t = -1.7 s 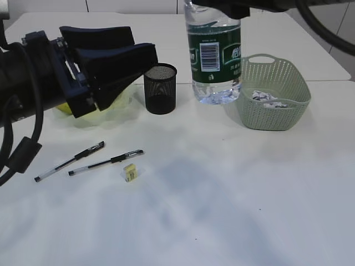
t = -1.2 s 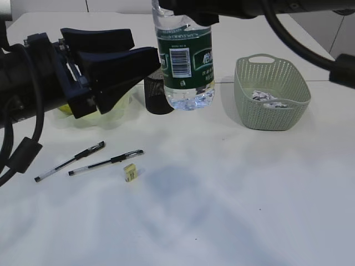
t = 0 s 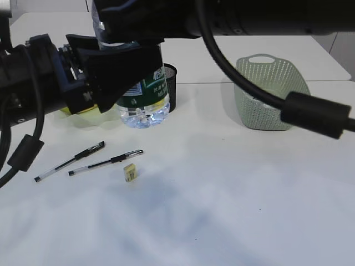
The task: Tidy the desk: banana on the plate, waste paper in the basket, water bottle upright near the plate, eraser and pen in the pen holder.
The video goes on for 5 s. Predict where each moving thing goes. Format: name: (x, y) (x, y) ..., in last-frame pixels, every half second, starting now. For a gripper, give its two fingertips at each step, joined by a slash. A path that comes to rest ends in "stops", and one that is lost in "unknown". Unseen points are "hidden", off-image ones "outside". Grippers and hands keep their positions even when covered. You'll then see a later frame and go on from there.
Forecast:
clear water bottle with green label: (129, 59) (125, 58) (124, 58) (125, 58) (125, 61) (123, 62) (121, 63) (65, 51) (12, 45) (3, 64) (10, 91)
robot's left gripper: (139, 46)/(156, 56) (140, 46)/(155, 55) (142, 47)/(153, 53) (142, 47)/(153, 53) (143, 57)/(155, 66) (141, 54)/(153, 62) (136, 56)/(150, 65) (89, 47)/(104, 53) outside/(14, 32) (1, 55)/(17, 56) (11, 92)/(27, 92)
robot's right gripper: (100, 3)/outside outside outside outside outside outside (271, 10)/(309, 3) (312, 34)/(354, 25) (317, 36)/outside (321, 35)/outside (322, 35)/outside

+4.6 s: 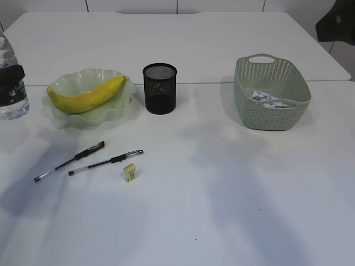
clear water bottle with green label: (6, 73) (12, 98) (23, 100) (40, 111) (41, 110) (43, 110) (44, 111) (43, 113) (40, 117) (35, 121) (32, 124)
robot's left gripper: (3, 66)/(20, 68) (14, 100)/(30, 100) (29, 100)/(44, 102) (45, 112)/(58, 115) (46, 110)/(60, 113) (47, 110)/(63, 114) (48, 110)/(65, 116) (49, 111)/(64, 115) (45, 117)/(62, 121) (43, 127)/(63, 133) (41, 120)/(64, 128)
robot's right gripper: (322, 34)/outside (318, 39)/outside (317, 40)/outside (320, 39)/outside stops

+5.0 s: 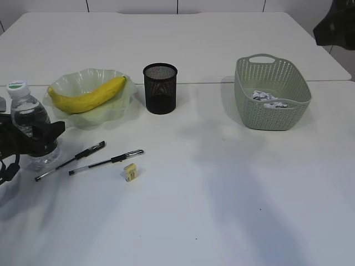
robot's left gripper: (41, 118)/(64, 126) (32, 89)/(57, 99) (25, 59)/(51, 71) outside/(11, 31) outside outside outside outside stops
robot's right gripper: (321, 38)/outside (319, 35)/outside (319, 34)/outside (313, 36)/(354, 24) (298, 42)/(337, 32) (293, 44)/(332, 34) (290, 50)/(328, 38) (225, 64)/(259, 48) (155, 104)/(186, 91) (116, 138)/(147, 127) (114, 164)/(143, 152)

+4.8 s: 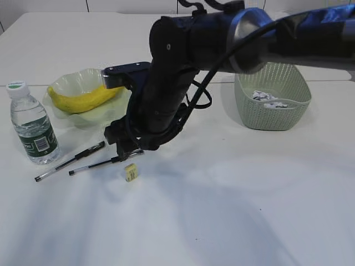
small yellow eraser: (130, 172) (130, 172) (130, 172) (130, 172) hidden hidden hidden hidden hidden hidden (189, 98)
robot's right gripper: (118, 156)/(147, 144) (106, 178)/(135, 162) (106, 180)/(135, 165) (106, 184)/(135, 169) (113, 183)/(130, 174) (116, 182)/(128, 175) (117, 181)/(127, 176) (120, 178)/(130, 173) (128, 161)/(137, 155) (149, 129)/(158, 124) (184, 99)/(193, 95)

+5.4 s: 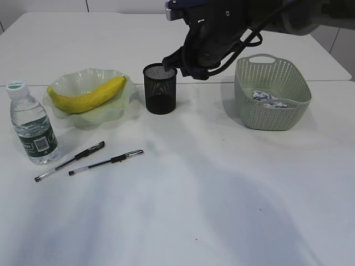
robot's right gripper: (181, 74)/(190, 71) (169, 55)/(177, 53) (163, 61)/(171, 59) (157, 59)/(165, 57) (156, 60)/(166, 58) (154, 61)/(168, 58) (169, 73)/(183, 69) (198, 61)/(214, 56) (219, 60)/(237, 55) (220, 64)/(238, 59) (220, 64)/(238, 59)

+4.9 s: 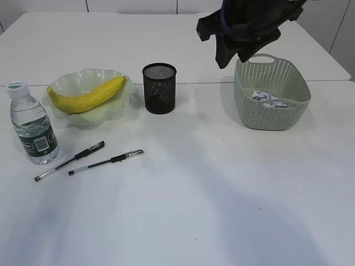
robot's left gripper: outside outside outside outside outside outside (23, 115)/(51, 131) (82, 106)/(102, 123) (116, 122)/(132, 138) (112, 132)/(124, 146) (120, 140)/(127, 155)
robot's right gripper: (220, 64)/(238, 59) (220, 64)/(238, 59) (219, 64)/(237, 60) (218, 65)/(236, 60) (218, 67)/(236, 62) (265, 111)/(285, 104) (289, 106)/(310, 100) stops

